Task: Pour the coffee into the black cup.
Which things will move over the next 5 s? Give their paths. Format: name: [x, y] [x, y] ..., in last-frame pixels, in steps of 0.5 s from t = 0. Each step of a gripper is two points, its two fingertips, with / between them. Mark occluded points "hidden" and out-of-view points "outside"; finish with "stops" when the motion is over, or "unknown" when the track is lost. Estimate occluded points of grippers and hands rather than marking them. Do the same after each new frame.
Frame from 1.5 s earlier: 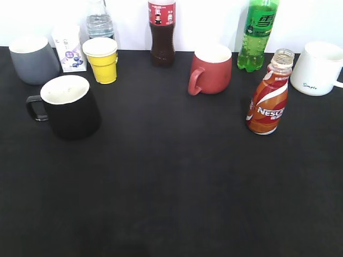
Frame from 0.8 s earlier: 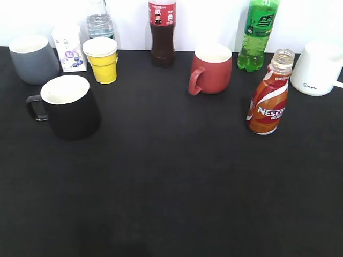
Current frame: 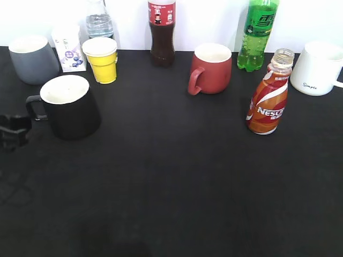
black mug with white interior: [69, 107] [68, 107] [68, 107] [68, 107] [66, 106] [75, 96] [123, 89] [138, 93] [139, 94] [139, 93] [140, 96]
robot's left gripper: [6, 120]/[26, 120] [16, 108]/[35, 108] [20, 109]/[39, 109] [16, 112]/[41, 113] [16, 99]/[40, 100] [41, 84]/[43, 85] [111, 64]/[112, 65] [124, 70]/[125, 71] stops
robot's right gripper: outside outside outside outside outside outside outside outside [308, 113]/[339, 107] [260, 126]/[286, 115] [239, 106]/[258, 95]

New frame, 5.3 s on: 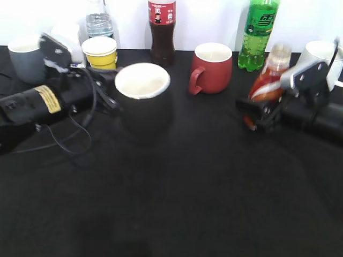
black mug with white interior: [143, 100] [199, 117] [225, 132] [227, 138] [227, 139] [227, 139] [211, 133] [163, 112] [115, 92] [105, 90] [97, 90]
Nescafe coffee bottle: [266, 90] [276, 65] [279, 55] [277, 55] [277, 52] [278, 48] [279, 44] [283, 36] [286, 28] [288, 29] [291, 29]
robot's left gripper: [131, 76]/[132, 77] [208, 93]/[210, 94] [208, 94]/[210, 95] [214, 101]/[215, 103] [214, 101]/[215, 102] [214, 101]/[215, 102] [213, 102]/[214, 103] [207, 88]/[209, 90] [96, 71]/[98, 72] [67, 77]/[70, 77] [61, 84]/[70, 85]
robot's right gripper: [239, 100]/[258, 89] [250, 68]/[267, 36] [258, 65]/[266, 30] [259, 64]/[264, 30] [260, 55]/[265, 21] [261, 53]/[265, 19] [261, 46]/[266, 12] [247, 56]/[264, 21] [248, 41]/[271, 28] [248, 41]/[271, 28] [250, 38]/[274, 25]

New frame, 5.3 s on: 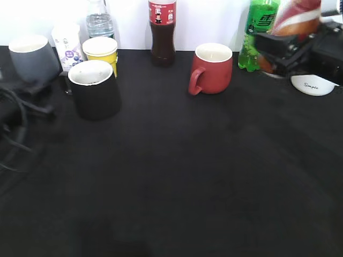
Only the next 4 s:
Nescafe coffee bottle: [292, 30] [284, 74] [280, 82] stops
robot's left gripper: [38, 83]/[49, 84] [37, 50]/[49, 54] [42, 59]/[54, 63] [8, 83]/[35, 82] outside outside stops
robot's right gripper: [260, 39]/[284, 30] [257, 90]/[280, 84] [261, 97]/[290, 90] [302, 104]/[335, 101] outside outside stops

